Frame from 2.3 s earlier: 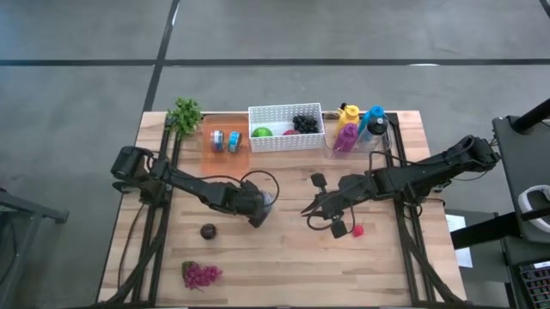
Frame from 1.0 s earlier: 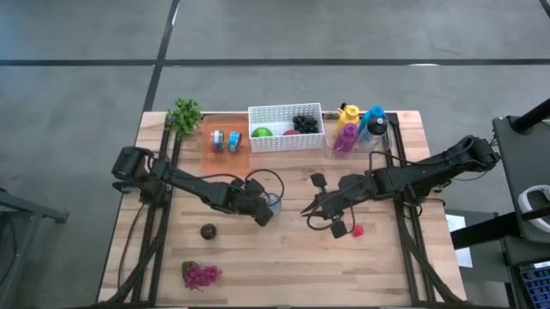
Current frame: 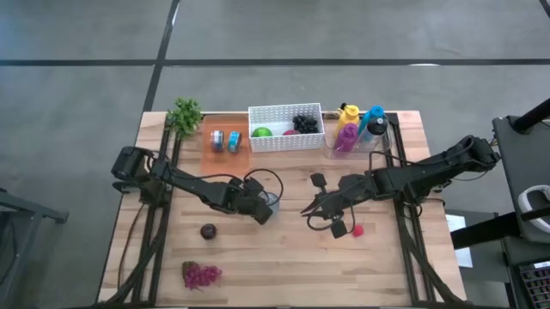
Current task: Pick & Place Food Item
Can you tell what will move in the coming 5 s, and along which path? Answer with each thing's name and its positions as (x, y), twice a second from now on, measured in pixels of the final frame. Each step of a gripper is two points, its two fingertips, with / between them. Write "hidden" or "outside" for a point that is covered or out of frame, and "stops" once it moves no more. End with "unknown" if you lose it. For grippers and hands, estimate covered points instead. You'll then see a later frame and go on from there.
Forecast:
blue tuna can: (271, 203) (270, 203) (269, 203) (268, 202) (263, 200) (258, 195) (256, 192) (257, 191) (257, 191) (257, 191) hidden
robot's right gripper: (302, 215)/(302, 214) (302, 215)/(302, 214) (302, 215)/(302, 214) (302, 215)/(302, 214) (302, 215)/(302, 214) (302, 215)/(302, 214) (302, 215)/(302, 214) (301, 204)/(301, 203) (301, 194)/(301, 193) stops

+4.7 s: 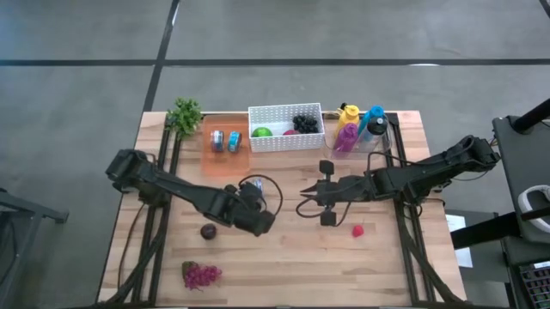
blue tuna can: (257, 191) hidden hidden hidden (258, 191) (260, 187) (258, 185) (257, 183) (256, 183) (255, 183) (251, 181)
robot's left gripper: (260, 204)/(260, 204) (261, 199)/(261, 199) (261, 198)/(261, 198) (257, 197)/(260, 198) (252, 194)/(266, 199) (248, 188)/(265, 193) (245, 188)/(258, 192) (247, 189)/(256, 192) (245, 185)/(260, 190) (251, 186)/(257, 188) (250, 184)/(256, 187)

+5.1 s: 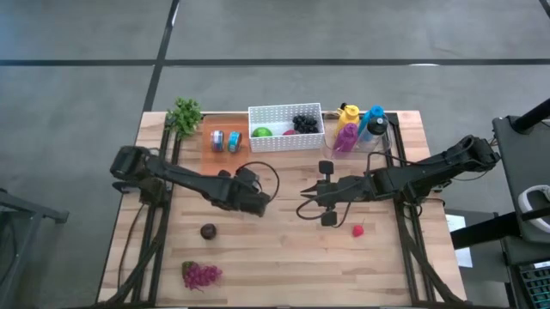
blue tuna can: (250, 181) hidden hidden hidden hidden hidden (225, 163) stops
robot's left gripper: (248, 182)/(254, 186) (229, 166)/(234, 172) (227, 154)/(230, 161) (225, 157)/(227, 164) (225, 161)/(226, 167) (224, 162)/(226, 169) (225, 159)/(228, 170) (222, 153)/(228, 169) (225, 148)/(231, 163) (225, 140)/(232, 154) (227, 134)/(235, 150)

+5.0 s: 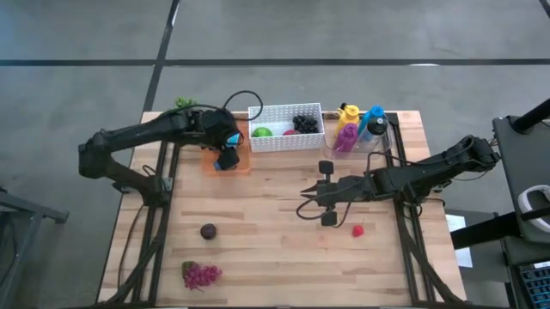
robot's left gripper: (227, 134)/(235, 150) (218, 157)/(227, 172) (215, 179)/(223, 195) (212, 205)/(218, 221) (212, 228)/(211, 246) (209, 227)/(210, 245) (209, 226)/(215, 242) (214, 228)/(221, 242) (211, 224)/(220, 238) (203, 223)/(216, 234) (203, 223)/(217, 234)

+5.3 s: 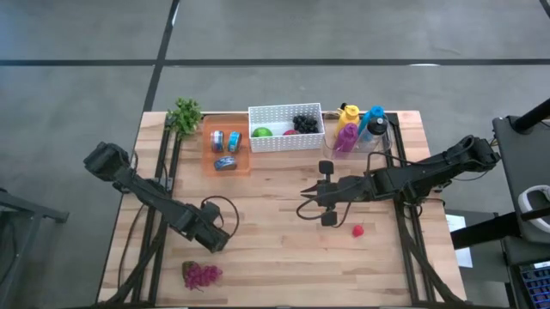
robot's left gripper: (204, 226)/(218, 236) (205, 228)/(217, 237) (206, 229)/(217, 237) (207, 229)/(217, 235) (215, 228)/(224, 234) (235, 206)/(243, 213) (246, 158)/(254, 165) (265, 117)/(273, 123) (279, 111)/(287, 117) stops

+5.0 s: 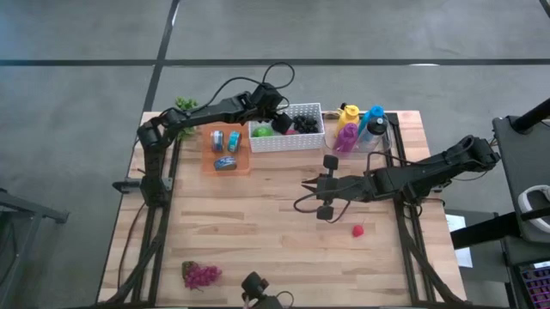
robot's left gripper: (276, 108)/(288, 118) (265, 106)/(277, 117) (248, 130)/(257, 143) (247, 164)/(251, 180) (248, 178)/(250, 197) stops
robot's right gripper: (302, 184)/(302, 183) (301, 184)/(301, 183) (310, 189)/(310, 188) (336, 218)/(336, 216) (360, 226)/(360, 224) (357, 227)/(356, 225) (357, 234)/(353, 223) stops

